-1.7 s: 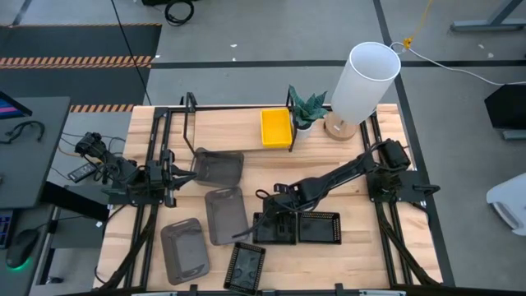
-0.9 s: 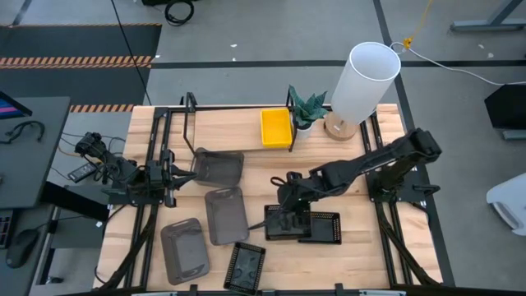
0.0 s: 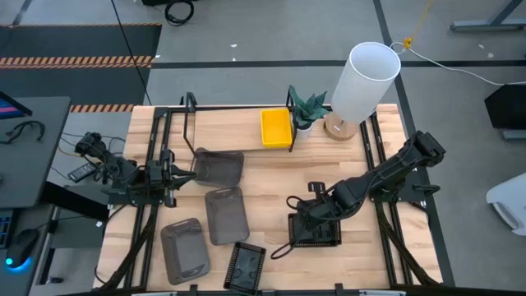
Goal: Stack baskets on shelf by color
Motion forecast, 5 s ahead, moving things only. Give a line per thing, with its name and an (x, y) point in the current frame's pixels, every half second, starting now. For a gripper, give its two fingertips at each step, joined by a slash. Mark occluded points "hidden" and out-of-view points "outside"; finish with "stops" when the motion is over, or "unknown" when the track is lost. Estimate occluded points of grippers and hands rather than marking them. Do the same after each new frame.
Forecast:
black perforated basket: (245, 268) (245, 268) (245, 268) (245, 268) (245, 268) (245, 268) (245, 268) (244, 268) (247, 266) (263, 254) (272, 238)
robot's right gripper: (309, 216)/(309, 216) (316, 214)/(316, 214) (314, 219)/(314, 219) (315, 216)/(315, 216) (316, 216)/(316, 214) (311, 215)/(311, 208) (281, 239)/(280, 231) (257, 254)/(257, 243) (254, 255)/(254, 242) (263, 242)/(264, 229) (269, 218)/(269, 206)

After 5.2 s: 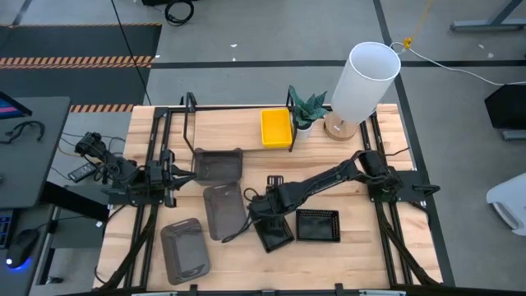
black perforated basket: (272, 229) (271, 224) (271, 224) (268, 217) (268, 217) (268, 215) (270, 212) (276, 207) (280, 207) (300, 220) (314, 222)
robot's right gripper: (270, 208)/(270, 196) (271, 210)/(270, 198) (264, 208)/(260, 198) (252, 203)/(248, 193) (270, 204)/(271, 193) (277, 212)/(279, 201) (273, 200)/(274, 196) (272, 196)/(272, 195) (273, 192)/(273, 192) (293, 205)/(293, 204) (307, 209)/(307, 208)

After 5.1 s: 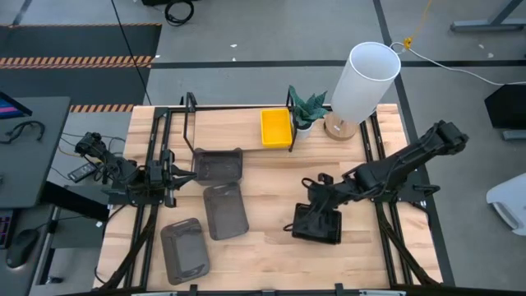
black perforated basket: (319, 224) (321, 226) (322, 228) (321, 227) (321, 227) (318, 226) (299, 218) (288, 212) stops
black perforated basket: (319, 225) (321, 227) (322, 228) (321, 228) (321, 228) (318, 227) (299, 219) (288, 213) stops
black perforated basket: (316, 223) (320, 224) (322, 225) (321, 226) (321, 226) (318, 225) (299, 217) (288, 211) stops
robot's right gripper: (309, 210)/(309, 209) (317, 213)/(317, 213) (318, 215)/(318, 212) (324, 212)/(324, 207) (314, 223)/(313, 218) (305, 236)/(304, 231) (278, 210)/(278, 205) (277, 207)/(276, 202) (294, 229)/(291, 220) (305, 236)/(299, 225) (303, 236)/(297, 226)

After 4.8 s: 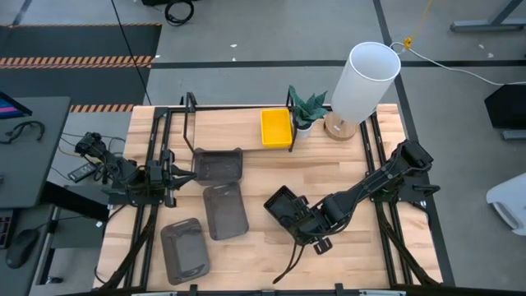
black perforated basket: (287, 210) (287, 210) (287, 210) (288, 208) (287, 203) (287, 198) (285, 191) (285, 188) (282, 187) (281, 182) (283, 173)
black perforated basket: (287, 211) (287, 211) (287, 211) (288, 209) (287, 204) (287, 199) (285, 192) (285, 189) (282, 188) (281, 183) (283, 174)
black perforated basket: (287, 210) (287, 210) (287, 210) (288, 208) (287, 202) (287, 197) (285, 190) (285, 187) (282, 186) (281, 181) (283, 172)
robot's right gripper: (305, 235)/(300, 225) (304, 236)/(299, 226) (301, 234)/(297, 225) (298, 230)/(297, 228) (296, 230)/(296, 229) (293, 221)/(293, 221) (290, 215)/(290, 214) (290, 213)/(289, 212) (289, 213)/(289, 213) (286, 205)/(286, 204) (288, 196)/(287, 195)

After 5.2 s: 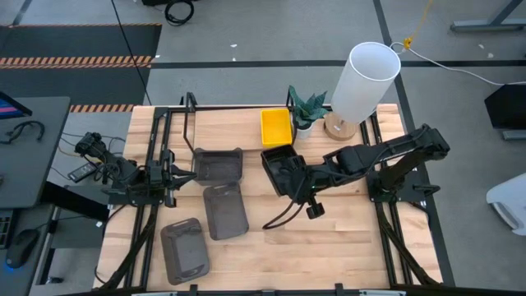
black perforated basket: (284, 171) (283, 169) (282, 168) (278, 166) (267, 158) (254, 144) (244, 132) (244, 128) stops
black perforated basket: (284, 172) (283, 170) (282, 168) (278, 167) (267, 159) (254, 145) (244, 132) (244, 129) stops
black perforated basket: (284, 170) (283, 168) (282, 167) (278, 165) (267, 157) (254, 143) (244, 131) (244, 127) stops
robot's right gripper: (288, 195)/(288, 195) (288, 195)/(288, 194) (286, 190)/(286, 190) (285, 190)/(285, 190) (271, 182)/(271, 181) (253, 168)/(253, 167) (239, 151)/(239, 150) (236, 145)/(236, 144) (243, 144)/(243, 143) stops

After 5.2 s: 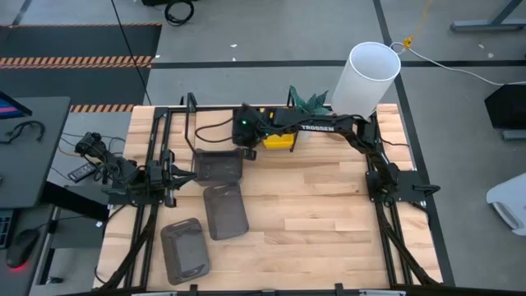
gray plastic basket: (218, 167) (218, 167) (218, 167) (218, 167) (219, 167) (224, 166) (246, 168) (269, 172) (272, 174) stops
robot's right gripper: (239, 142)/(240, 139) (243, 172)/(241, 165) (251, 177)/(242, 169) (248, 173)/(239, 168) (247, 175)/(238, 170) (253, 181)/(244, 175) (271, 182)/(264, 175) (300, 201)/(294, 193) (264, 211)/(259, 202) (238, 244)/(233, 234) (238, 244)/(233, 236)

